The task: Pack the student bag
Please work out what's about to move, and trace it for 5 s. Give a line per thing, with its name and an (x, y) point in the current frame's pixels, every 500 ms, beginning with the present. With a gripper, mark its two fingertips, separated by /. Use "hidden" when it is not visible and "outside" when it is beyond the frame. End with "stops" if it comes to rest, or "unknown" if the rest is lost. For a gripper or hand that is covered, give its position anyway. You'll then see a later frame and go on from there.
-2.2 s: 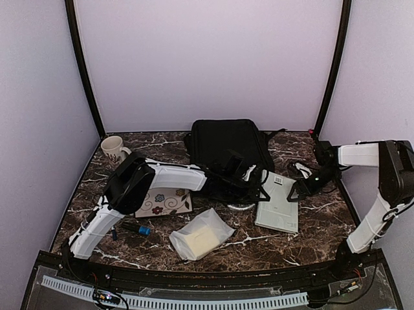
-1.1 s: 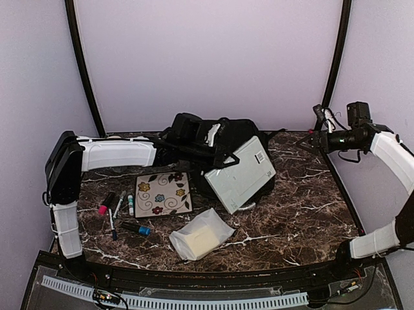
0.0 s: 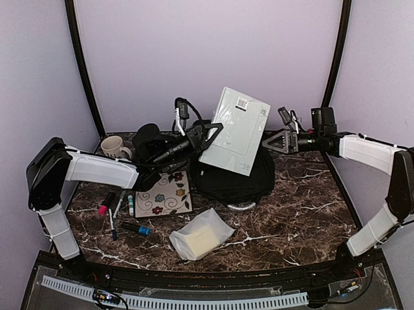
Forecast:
pale gray wrapped notebook: (235, 131) (235, 128) (235, 126) (249, 144) (283, 168) (285, 173) (285, 173) (285, 173) (285, 173) (291, 151) (286, 153)
robot's left gripper: (219, 126)/(221, 126) (218, 126)/(220, 125) (218, 123)/(219, 122) (209, 141)/(214, 137) (231, 151)/(241, 161) (235, 176)/(242, 192) (235, 179)/(239, 195) (237, 178)/(241, 192) (237, 186)/(240, 197) (241, 182)/(241, 183) (242, 149)/(242, 149)
robot's right gripper: (263, 144)/(265, 147) (250, 138)/(248, 142) (250, 133)/(249, 134) (260, 147)/(261, 148) (294, 169)/(296, 170) (296, 177)/(298, 177) (296, 177)/(297, 177) (296, 177)/(297, 177) (296, 177)/(297, 177) (300, 165)/(302, 165) (302, 155)/(303, 155)

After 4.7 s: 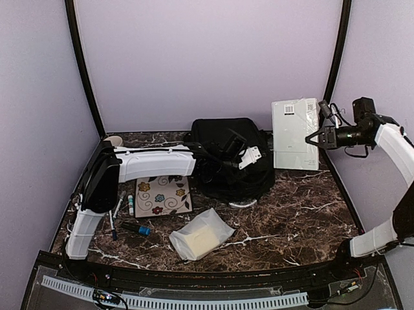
pale gray wrapped notebook: (296, 134) (278, 167) (263, 195) (256, 190) (248, 185) (249, 183) (258, 184) (249, 191) (248, 192) (248, 192) (247, 188)
black backpack: (231, 160) (231, 156) (232, 153) (235, 155) (239, 158) (240, 158) (248, 158) (246, 164) stops
robot's left gripper: (243, 167)/(243, 167) (240, 143)/(240, 143) (241, 135)/(242, 135) (247, 139)/(247, 139) (248, 144)/(248, 145) (245, 148)/(245, 148) (247, 147)/(247, 148) (246, 144)/(247, 145) (246, 145)/(246, 146) stops
robot's right gripper: (306, 140)/(308, 140) (293, 172)/(293, 173) (275, 194)/(276, 195) (263, 188)/(264, 189) (258, 180)/(259, 183) (256, 176)/(261, 182) (264, 178)/(277, 182) (267, 191)/(280, 186) (268, 214)/(272, 202) (257, 215)/(260, 197) (251, 209)/(254, 195)

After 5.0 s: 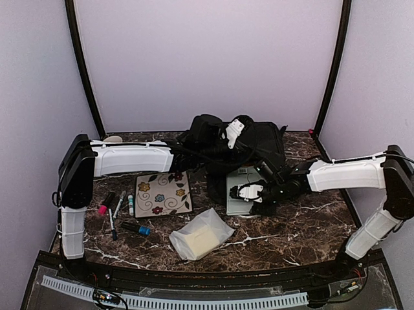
pale gray wrapped notebook: (248, 189) (245, 175) (244, 167) (244, 167) (244, 167) (246, 168) hidden hidden hidden hidden hidden
robot's left gripper: (246, 148)/(247, 148) (248, 149)/(248, 150) (248, 150)/(249, 150) (248, 151)/(248, 151) (247, 150)/(247, 150) (244, 165)/(244, 165) (216, 184)/(227, 194) (196, 212)/(206, 222) (195, 227)/(204, 236) (202, 229)/(207, 234) (205, 227)/(209, 230)
robot's right gripper: (252, 212)/(254, 197) (250, 191)/(254, 180) (247, 176)/(253, 165) (244, 184)/(249, 171) (257, 203)/(260, 187) (267, 191)/(271, 179) (266, 198)/(270, 186) (265, 197)/(269, 185) (265, 198)/(269, 185) (264, 200)/(268, 188) (241, 226)/(237, 205)

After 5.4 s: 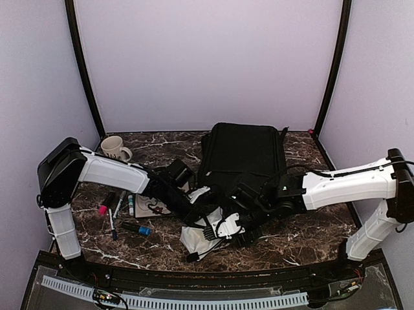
translucent white zip pouch: (208, 233) (207, 232) (206, 232) (211, 236) (210, 237) (200, 237) (202, 235) (202, 233) (202, 233) (202, 231) (240, 203)
robot's left gripper: (205, 226)/(208, 228) (205, 225)/(208, 227) (201, 218)/(208, 223) (184, 190)/(194, 196) (183, 192)/(193, 198) (181, 195)/(191, 201) (176, 191)/(186, 197) (174, 190)/(185, 196) (173, 191)/(184, 197) (173, 191)/(183, 197) (174, 182)/(184, 190)
robot's right gripper: (231, 244)/(223, 221) (225, 244)/(218, 225) (217, 233)/(217, 230) (221, 224)/(221, 221) (222, 234)/(221, 232) (202, 231)/(202, 228) (208, 228)/(209, 220) (206, 236)/(202, 210) (208, 253)/(201, 227) (203, 242)/(201, 231) (221, 224)/(220, 217)

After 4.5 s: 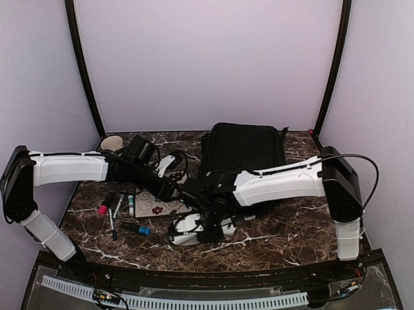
translucent white zip pouch: (202, 231) (244, 200) (285, 168) (307, 179) (308, 177) (303, 176) (283, 181) (259, 189) (243, 177) (243, 170) (244, 171)
robot's left gripper: (173, 191)/(183, 197) (174, 181)/(184, 188) (210, 178)/(216, 189) (236, 189)/(238, 205) (235, 185)/(237, 200) (242, 177)/(242, 178) (245, 153)/(245, 154) (245, 143)/(246, 144) (246, 140)/(246, 141) (246, 142)/(246, 142) (246, 147)/(246, 148)
robot's right gripper: (203, 242)/(200, 230) (224, 222)/(223, 215) (277, 174)/(278, 169) (302, 182)/(304, 178) (302, 180)/(304, 176) (297, 178)/(299, 173) (285, 207)/(285, 201) (258, 197)/(258, 190) (241, 178)/(241, 173) (248, 169)/(248, 165) (245, 170)/(246, 154)

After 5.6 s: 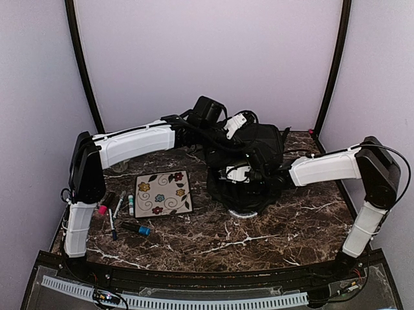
black backpack: (245, 166) (245, 169) (245, 171) (246, 172) (246, 172) (246, 172) (246, 173) (251, 176) stops
translucent white zip pouch: (245, 173) (245, 177) (245, 180) (246, 183) hidden hidden hidden hidden hidden hidden hidden
robot's left gripper: (245, 148)/(245, 148) (246, 152)/(246, 153) (243, 166)/(243, 167) (243, 178)/(246, 182) (221, 167)/(235, 188) (181, 156)/(199, 160) (204, 178)/(215, 177) (227, 194)/(237, 198) (217, 205)/(226, 215) (212, 206)/(218, 215) (217, 202)/(223, 211)
robot's right gripper: (244, 185)/(246, 161) (248, 205)/(250, 175) (273, 227)/(272, 197) (282, 203)/(292, 182) (290, 172)/(305, 157) (283, 172)/(295, 170) (278, 178)/(286, 178) (281, 179)/(290, 177) (286, 172)/(298, 168) (275, 164)/(285, 157) (242, 159)/(247, 153)

